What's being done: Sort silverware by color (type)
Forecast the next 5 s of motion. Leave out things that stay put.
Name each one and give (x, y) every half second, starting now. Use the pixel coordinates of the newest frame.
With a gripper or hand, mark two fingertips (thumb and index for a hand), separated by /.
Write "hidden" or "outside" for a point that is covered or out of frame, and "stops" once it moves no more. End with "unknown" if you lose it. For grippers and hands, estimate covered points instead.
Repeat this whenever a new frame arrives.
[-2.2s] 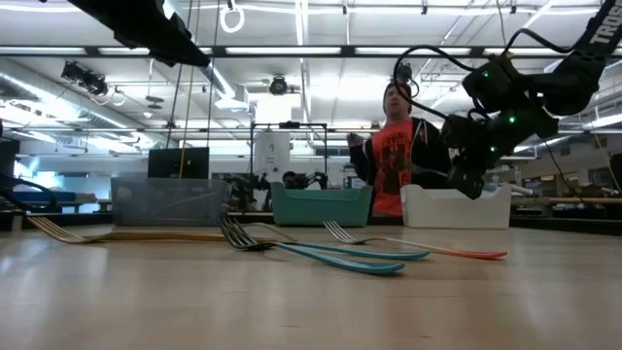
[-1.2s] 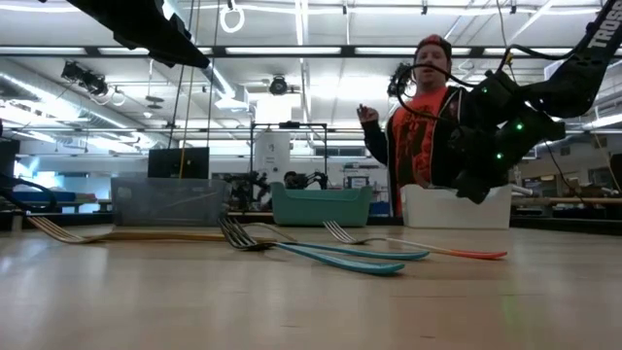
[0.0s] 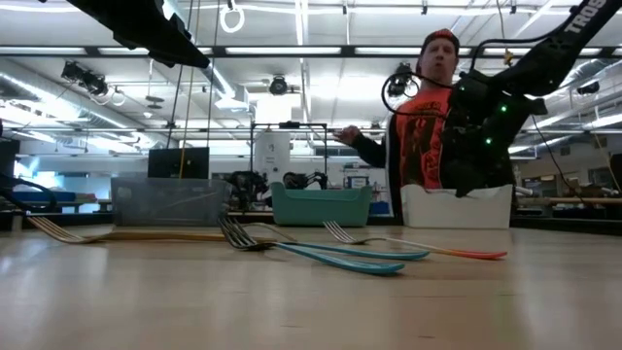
human hand: (342, 131)/(333, 134) (371, 106)/(365, 106) (372, 116)/(363, 121) (363, 122)/(354, 125) (370, 108)/(361, 104) (372, 103)/(364, 99) (358, 112)/(348, 108) (369, 112)/(360, 109) (387, 110)/(379, 108) (403, 109)/(399, 107) (414, 107)/(419, 108)
robot's right gripper: (459, 197)/(460, 196) (467, 203)/(467, 202) (470, 206)/(471, 205) (470, 206)/(471, 205) (468, 206)/(471, 204) (465, 204)/(468, 202) (458, 196)/(461, 195) (448, 176)/(451, 175) (434, 171)/(439, 170) (412, 154)/(414, 155) (401, 142)/(403, 143)

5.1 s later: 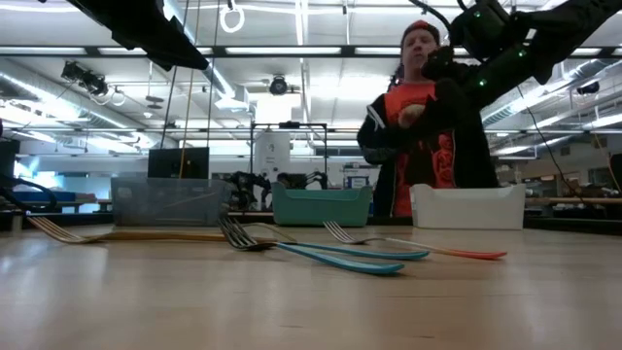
human hand: (416, 107)/(423, 108) (346, 96)/(336, 85) (307, 119)/(293, 108) (298, 125)/(284, 119) (290, 132)/(276, 130) outside outside (345, 71)/(325, 71) (326, 86)/(302, 90) (326, 87)/(301, 91) (345, 95)/(327, 100)
robot's right gripper: (400, 139)/(402, 141) (394, 128)/(395, 131) (388, 111)/(389, 116) (383, 93)/(383, 100) (358, 110)/(359, 116) (352, 120)/(354, 127) (332, 115)/(335, 121) (312, 120)/(315, 126) (300, 133)/(304, 137) (301, 142)/(305, 147) (335, 165)/(336, 166)

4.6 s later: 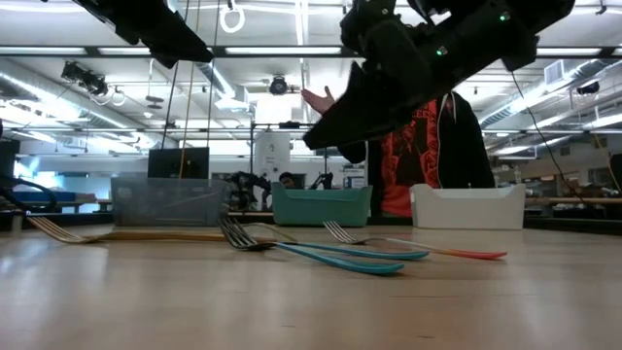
human hand: (327, 87)/(302, 90) (350, 97)/(333, 102) (379, 102)/(371, 100) (375, 135)/(366, 137) outside outside outside outside outside outside outside
robot's left gripper: (210, 57)/(205, 50) (214, 54)/(210, 47) (217, 50)/(213, 42) (217, 50)/(214, 42) (230, 83)/(228, 76) (252, 120)/(250, 115) (279, 129)/(275, 122) (323, 138)/(318, 130) (345, 155)/(339, 149) (329, 144)/(323, 138) (333, 140)/(326, 136)
robot's right gripper: (307, 143)/(310, 146) (341, 169)/(341, 170) (369, 188)/(365, 186) (372, 195)/(369, 193) (383, 208)/(384, 205) (400, 182)/(401, 180) (419, 177)/(420, 172) (437, 164)/(442, 162) (448, 160)/(453, 160) (423, 156)/(427, 158) (429, 146)/(433, 149)

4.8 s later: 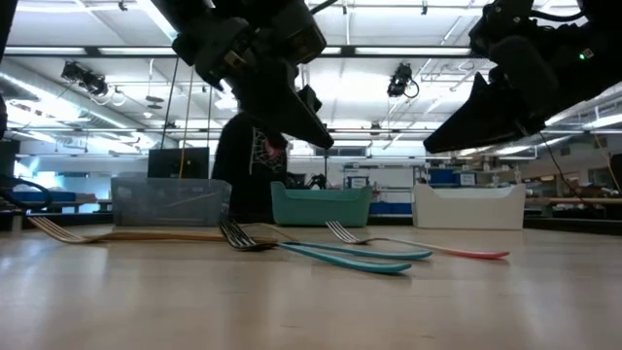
human hand: outside outside outside outside outside outside outside outside (343, 136)/(324, 140) (364, 137)/(343, 142) (352, 136)/(340, 143)
robot's left gripper: (327, 142)/(320, 138) (346, 146)/(339, 141) (323, 183)/(317, 182) (288, 194)/(279, 195) (254, 179)/(245, 181) (228, 152)/(219, 153) (198, 138)/(189, 138) (187, 136)/(180, 135) (189, 137)/(182, 136) stops
robot's right gripper: (425, 147)/(429, 150) (438, 155)/(441, 158) (399, 174)/(403, 177) (372, 198)/(378, 198) (379, 207)/(384, 206) (386, 210)/(389, 207) (375, 202)/(379, 200) (360, 198)/(365, 196) (359, 204)/(364, 202) (365, 223)/(371, 219) (381, 250)/(385, 242)

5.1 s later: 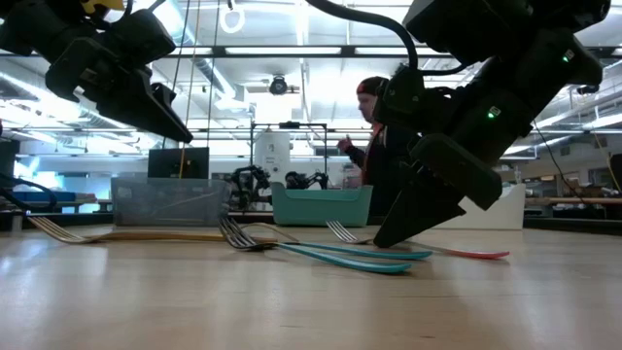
fork with red handle: (416, 243) (410, 241) (410, 239) (398, 225) (360, 208) (332, 193) (322, 187) (323, 178) (323, 173) (321, 163) (321, 163)
human hand: (347, 136)/(338, 144) (336, 108)/(328, 110) (311, 108)/(303, 106) (243, 175)/(233, 176) (215, 173)/(205, 172) (180, 168)/(172, 174) (203, 124)/(198, 124) outside outside outside outside
robot's left gripper: (190, 139)/(185, 137) (189, 140)/(184, 138) (189, 140)/(184, 138) (188, 141)/(184, 138) (190, 140)/(184, 139) (189, 140)/(187, 135) (189, 140)/(187, 134) (187, 139)/(185, 133) (189, 137)/(186, 132) (200, 124)/(198, 119) (202, 122)/(200, 118)
robot's right gripper: (382, 251)/(385, 244) (389, 256)/(389, 256) (386, 243)/(386, 243) (380, 226)/(380, 226) (344, 209)/(344, 208) (324, 194)/(323, 193) (319, 189)/(319, 188) (318, 176)/(318, 176) (315, 174)/(315, 174) (308, 160)/(308, 160) (310, 165)/(310, 165)

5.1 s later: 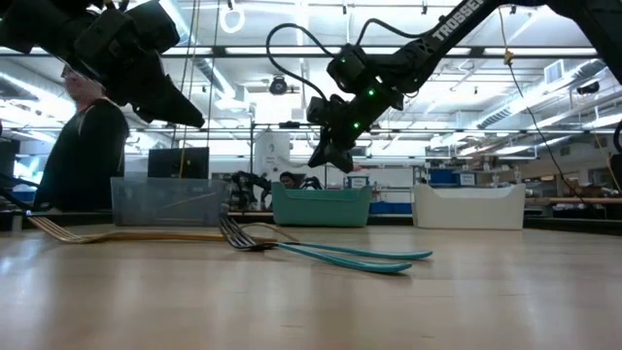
fork with red handle: (321, 163) (319, 161) (319, 160) (314, 163) (308, 168) (310, 173) (316, 184) (319, 191) (318, 192) (319, 197) hidden
robot's left gripper: (202, 122)/(200, 117) (204, 120)/(201, 116) (223, 110)/(221, 109) (240, 86)/(241, 84) (238, 91)/(240, 89) (237, 94)/(239, 92) (232, 106)/(234, 104) (230, 110)/(231, 107) (226, 117)/(228, 114) (226, 117)/(227, 114) (230, 110)/(231, 106)
robot's right gripper: (309, 164)/(309, 163) (306, 161)/(306, 161) (310, 157)/(310, 157) (297, 157)/(297, 157) (299, 165)/(299, 164) (305, 172)/(305, 171) (309, 179)/(309, 179) (312, 189)/(312, 189) (309, 190)/(309, 190) (308, 197)/(309, 197) (313, 203)/(313, 203)

